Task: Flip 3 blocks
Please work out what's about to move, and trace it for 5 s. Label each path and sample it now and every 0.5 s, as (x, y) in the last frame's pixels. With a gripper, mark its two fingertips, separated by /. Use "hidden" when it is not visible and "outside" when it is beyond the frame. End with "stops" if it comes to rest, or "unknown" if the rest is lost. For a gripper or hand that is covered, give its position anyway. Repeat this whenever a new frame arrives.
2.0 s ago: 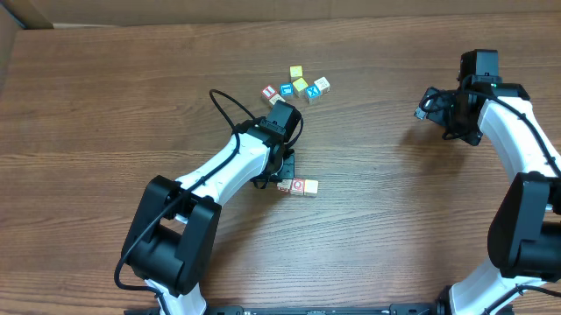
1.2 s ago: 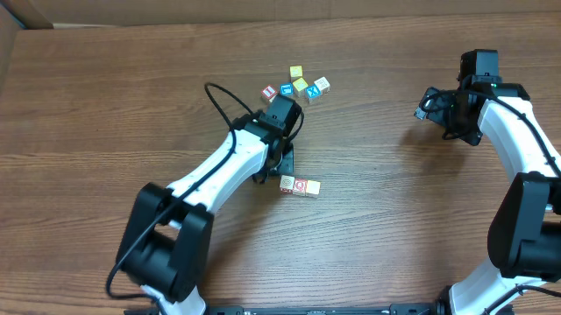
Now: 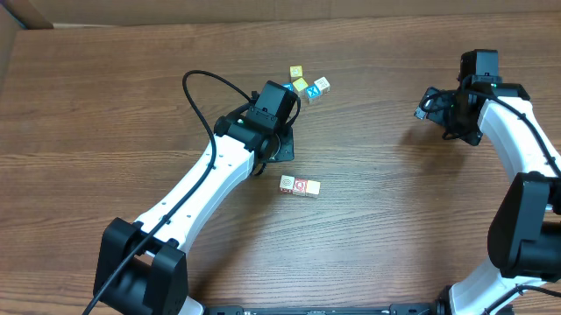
robot's left gripper: (273, 147)/(275, 147) (274, 150)/(274, 150) (273, 154)/(273, 154) (272, 160)/(272, 160) (272, 169)/(272, 169) (244, 166)/(244, 166) (238, 173)/(239, 173) (256, 174)/(257, 174) (261, 169)/(261, 169) (261, 164)/(261, 164) (269, 165)/(269, 165)
robot's right gripper: (421, 113)/(458, 130) (421, 113)/(458, 130) (421, 113)/(458, 130) (421, 112)/(458, 129) (387, 118)/(401, 131) (355, 166)/(355, 166) (340, 166)/(340, 166) (340, 177)/(340, 177) (339, 172)/(339, 172) (342, 185)/(342, 185) (332, 193)/(332, 193)

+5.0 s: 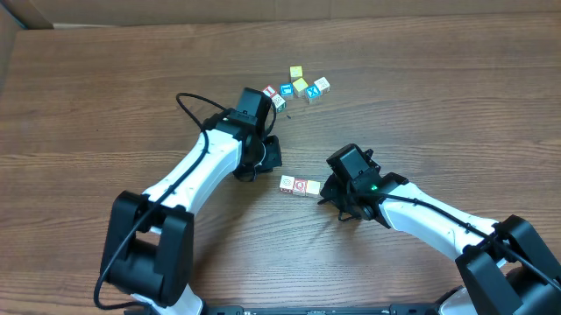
robot's left gripper: (269, 165)/(269, 165) (272, 173)/(272, 172) (274, 178)/(274, 178) (274, 187)/(274, 187) (275, 189)/(275, 189) (270, 189)/(270, 189) (269, 188)/(269, 188) (266, 187)/(266, 187) (249, 156)/(249, 156) (252, 184)/(252, 184) (263, 192)/(263, 192)
robot's right gripper: (332, 193)/(332, 193) (330, 188)/(330, 188) (322, 185)/(322, 185) (320, 184)/(320, 184) (321, 184)/(321, 184) (321, 186)/(323, 187) (329, 188)/(329, 188) (325, 189)/(325, 189) (332, 178)/(332, 178) (331, 180)/(331, 180) (332, 188)/(332, 188)

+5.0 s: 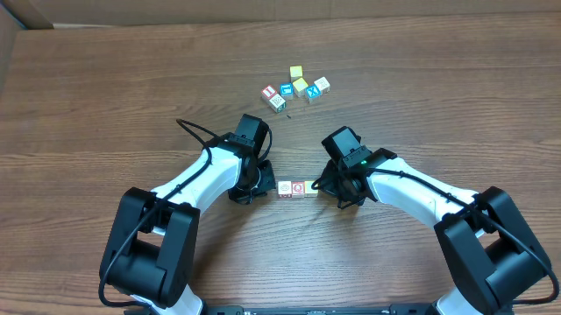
robot's left gripper: (262, 192)/(262, 192) (266, 191)/(266, 191) (269, 190)/(269, 190) (269, 190)/(269, 190) (273, 190)/(273, 190) stops

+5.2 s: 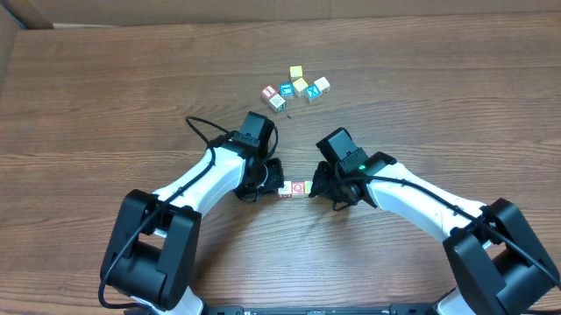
red letter block: (298, 189) (297, 189) (296, 190) (294, 193) (292, 197) (290, 200) stops
pale yellow block: (311, 188) (310, 189) (309, 192) (304, 198) (299, 205) (293, 212) stops
robot's left gripper: (274, 188)/(274, 188) (274, 188)/(274, 188) (273, 188)/(273, 188) (277, 182)/(278, 182) (279, 180)/(279, 180) (283, 177)/(283, 177) (284, 177)/(284, 177) (284, 176)/(284, 176) (284, 176)/(284, 176) (280, 170)/(280, 169) (258, 175)/(258, 175)
robot's right gripper: (321, 188)/(321, 188) (320, 187)/(320, 187) (318, 191)/(318, 191) (318, 201)/(318, 201) (306, 218)/(306, 218) (297, 223)/(300, 227) (291, 224)/(294, 229) (290, 224)/(295, 230) (292, 227)/(294, 230) (298, 233)/(298, 233) (314, 195)/(314, 195)

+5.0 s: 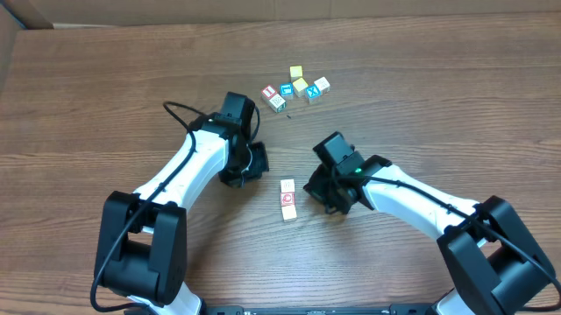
robot's left gripper: (258, 175)/(258, 175) (267, 194)/(267, 194) (272, 197)/(272, 197) (274, 194)/(274, 194) (276, 193)/(276, 193) (277, 192)/(277, 192) (278, 192)/(278, 192) (277, 192)/(277, 192) (273, 207)/(273, 206) stops
robot's right gripper: (314, 195)/(314, 195) (319, 179)/(319, 179) (319, 178)/(319, 178) (319, 178)/(319, 178) (319, 178)/(319, 178) (319, 178)/(319, 178) (319, 178)/(319, 178) (319, 178)/(319, 178) (319, 184)/(319, 184) (318, 186)/(318, 186) (316, 189)/(316, 189)

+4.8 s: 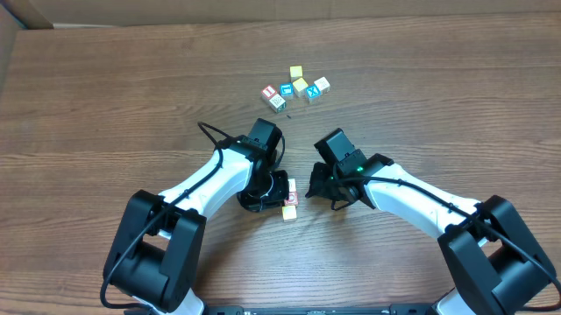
robot's left gripper: (279, 205)/(279, 205) (274, 211)/(274, 211) (279, 210)/(279, 210) (280, 210)/(280, 210) (283, 218)/(283, 218) (281, 216)/(281, 216) (270, 177)/(270, 177) (280, 166)/(280, 166) (281, 171)/(281, 171) stops
robot's right gripper: (318, 186)/(318, 186) (316, 193)/(316, 193) (316, 194)/(316, 194) (318, 201)/(318, 201) (314, 215)/(314, 216) (315, 217)/(315, 217) (304, 235)/(304, 235) (307, 230)/(307, 230) (303, 230)/(303, 230) (300, 228)/(300, 228) (297, 225)/(297, 225)

